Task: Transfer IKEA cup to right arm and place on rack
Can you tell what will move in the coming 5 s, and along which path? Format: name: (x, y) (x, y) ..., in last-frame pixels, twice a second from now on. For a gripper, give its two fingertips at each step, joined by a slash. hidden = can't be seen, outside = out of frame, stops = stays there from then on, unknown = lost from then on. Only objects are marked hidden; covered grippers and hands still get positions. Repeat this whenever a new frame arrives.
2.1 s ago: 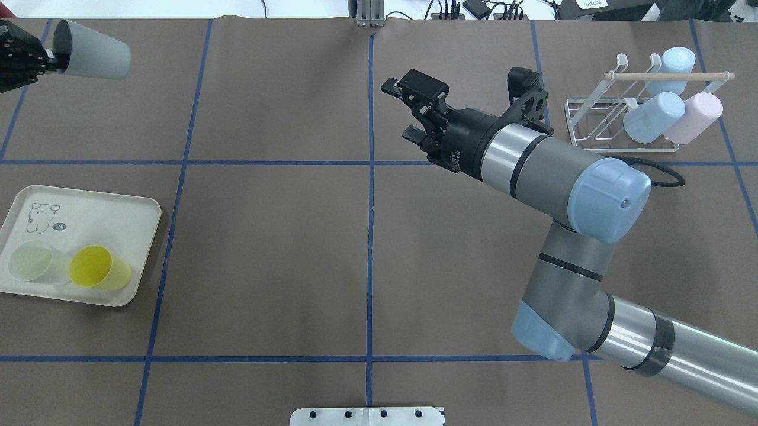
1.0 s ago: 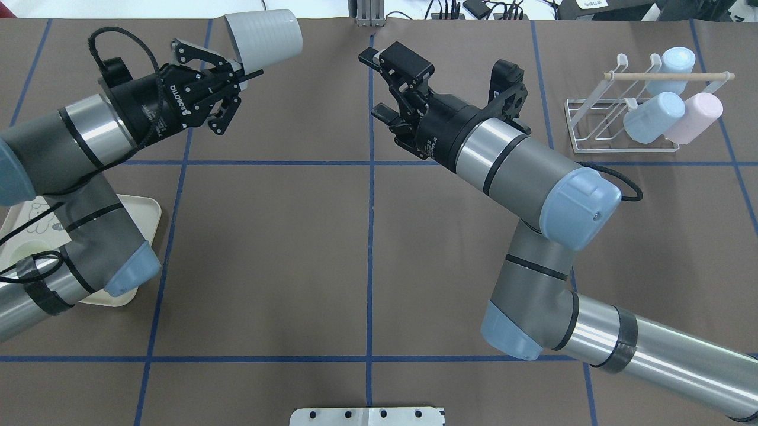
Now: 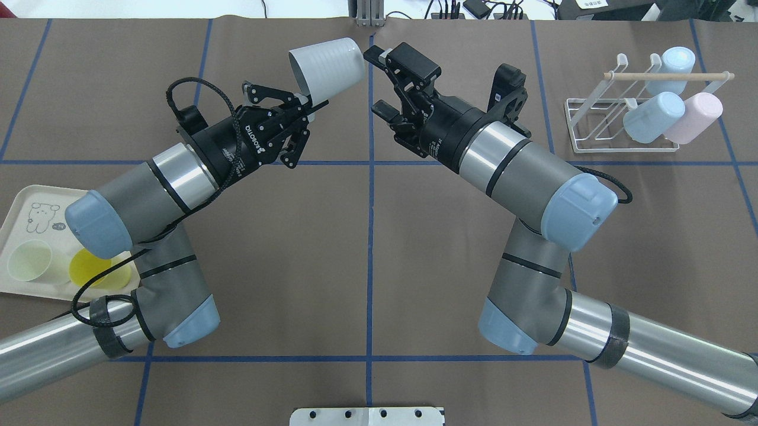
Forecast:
grey cup: (327, 70) (341, 74) (356, 83) (363, 87) (365, 88) (367, 85) (370, 78) (408, 47) (484, 28) (573, 7) (618, 14)
robot's left gripper: (327, 97)/(326, 95) (338, 99)/(338, 98) (354, 110)/(354, 108) (360, 114)/(360, 113) (362, 115)/(362, 114) (363, 115)/(362, 114) (362, 133)/(348, 95) (353, 136)/(340, 83) (334, 116)/(341, 67) (305, 114)/(321, 71) (302, 115)/(319, 72)
robot's right gripper: (369, 54)/(375, 102) (370, 54)/(377, 103) (370, 53)/(377, 102) (369, 53)/(376, 102) (369, 52)/(376, 100) (366, 57)/(372, 93) (373, 46)/(378, 83) (405, 15)/(414, 50) outside/(507, 21) outside outside

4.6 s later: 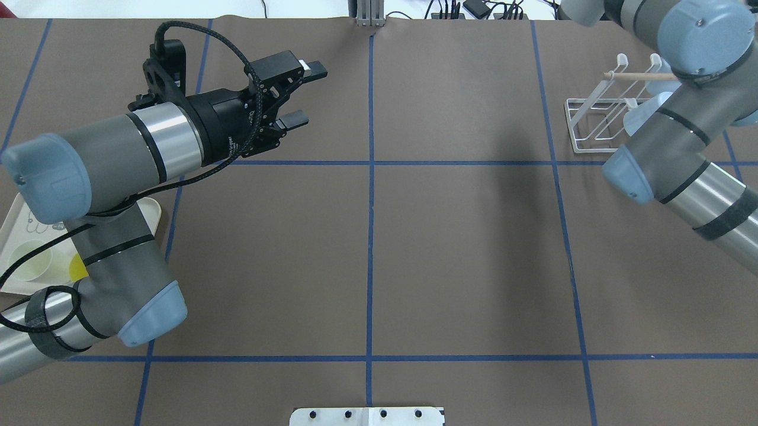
grey cup: (585, 5) (623, 15) (650, 26) (649, 38) (648, 50) (656, 53) (667, 53) (675, 53) (668, 59) (646, 73) (646, 73)
robot's left gripper: (304, 114)/(320, 71) (302, 115)/(319, 72) (296, 121)/(314, 79) (297, 122)/(313, 80) (297, 123)/(314, 81) (299, 124)/(316, 83) (301, 125)/(318, 83) (301, 125)/(318, 83) (301, 125)/(318, 83) (296, 128)/(314, 87) (236, 134)/(264, 107)
robot's right gripper: outside outside (645, 15)/(677, 15) (649, 36)/(680, 35) (634, 45)/(665, 44) (628, 46)/(659, 45) (641, 47)/(673, 45) (660, 44)/(693, 41) (658, 43)/(702, 39) (655, 40)/(700, 36) (647, 36)/(690, 32)

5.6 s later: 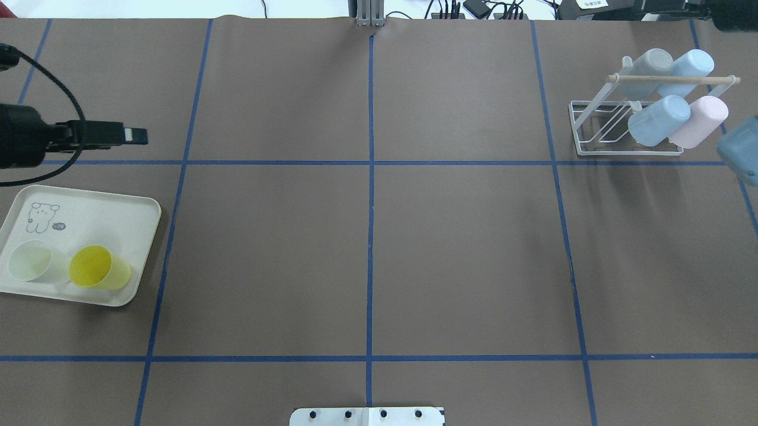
white cup: (39, 263) (39, 263) (39, 263) (39, 263) (39, 263) (39, 263) (39, 263) (40, 260) (35, 258) (27, 212) (70, 136)
robot's left gripper: (111, 142)/(145, 139) (30, 185)/(68, 201) outside/(30, 234) outside/(17, 249) outside/(14, 252) outside/(20, 252) (4, 231)/(35, 255) (24, 241)/(37, 252) (25, 250)/(26, 251) outside (34, 130)/(35, 131)
robot's right gripper: (633, 8)/(676, 13) (537, 19)/(573, 41) (506, 30)/(541, 57) (501, 35)/(536, 62) stops

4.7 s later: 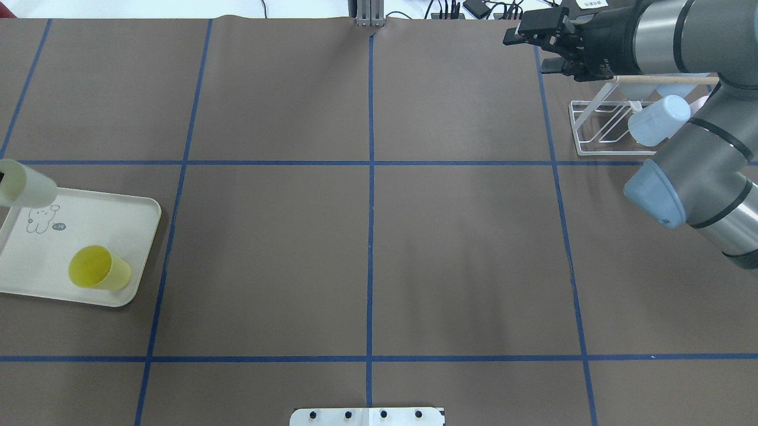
white cup: (24, 185) (104, 101) (192, 76) (237, 60) (279, 67) (321, 78) (349, 91) (362, 104) (370, 105) (373, 105) (378, 96)
robot's left gripper: outside (71, 100)/(72, 100) (171, 86)/(172, 86) (227, 79)/(227, 77) (284, 83)/(284, 82) (330, 100)/(330, 98) (346, 115)/(346, 114) (359, 129)/(359, 127) (370, 129)/(369, 128) (372, 128)/(372, 127) (374, 140)/(359, 109)
robot's right gripper: (506, 40)/(539, 66) (499, 33)/(529, 65) (465, 35)/(487, 74) (435, 49)/(450, 92) (402, 56)/(412, 101) (382, 54)/(391, 102) (379, 60)/(388, 107) (377, 65)/(387, 111) (375, 68)/(385, 113) (371, 75)/(380, 109) (375, 70)/(382, 103)

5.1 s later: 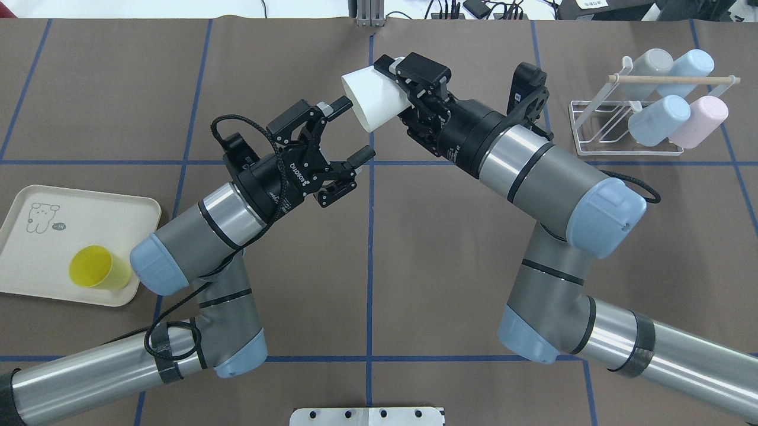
white cup: (380, 92) (430, 70) (488, 71) (581, 67) (647, 75) (659, 87) (655, 90) (648, 91) (643, 95) (620, 123) (620, 123)
robot's left gripper: (371, 142)/(353, 103) (341, 135)/(325, 93) (238, 121)/(233, 86) (100, 103)/(110, 85) (37, 132)/(51, 125) (31, 143)/(45, 138) (31, 143)/(45, 138) (31, 143)/(45, 138) (31, 142)/(45, 137) (36, 145)/(51, 140) (61, 163)/(78, 159)
robot's right gripper: (379, 62)/(387, 96) (427, 37)/(436, 69) (480, 50)/(501, 70) (564, 54)/(595, 60) (625, 64)/(661, 63) (641, 79)/(678, 76) (635, 84)/(672, 80) (627, 84)/(663, 81) (622, 87)/(658, 84) (607, 92)/(655, 86) (605, 89)/(652, 83)

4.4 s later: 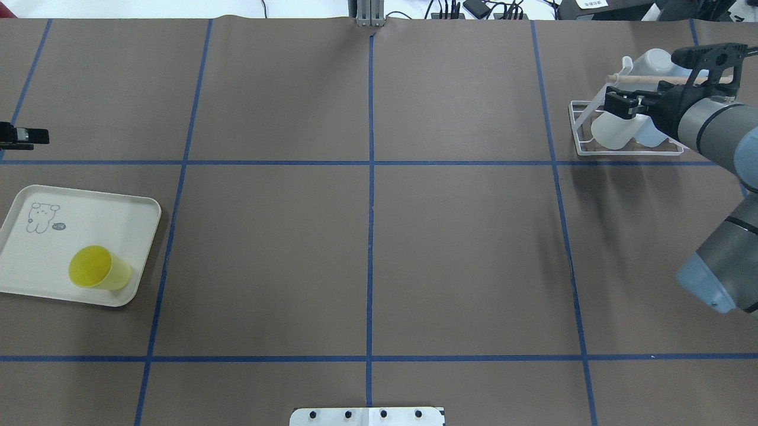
yellow cup: (100, 269) (100, 269) (100, 269) (100, 269) (100, 269) (100, 269) (100, 269) (100, 269) (103, 269) (107, 260) (117, 201)
robot's left gripper: (34, 144)/(49, 139) (59, 162)/(74, 158) (70, 149)/(90, 147) (49, 137)/(83, 142) (28, 194)/(65, 205) (36, 241)/(70, 254) (45, 254)/(78, 269) (59, 264)/(86, 276) (74, 268)/(88, 275) (88, 261)/(89, 261) (81, 204)/(82, 205)
robot's right gripper: (608, 92)/(656, 86) (604, 90)/(651, 84) (605, 82)/(652, 80) (589, 76)/(632, 83) (563, 67)/(600, 85) (551, 59)/(586, 83) (549, 62)/(584, 85) stops

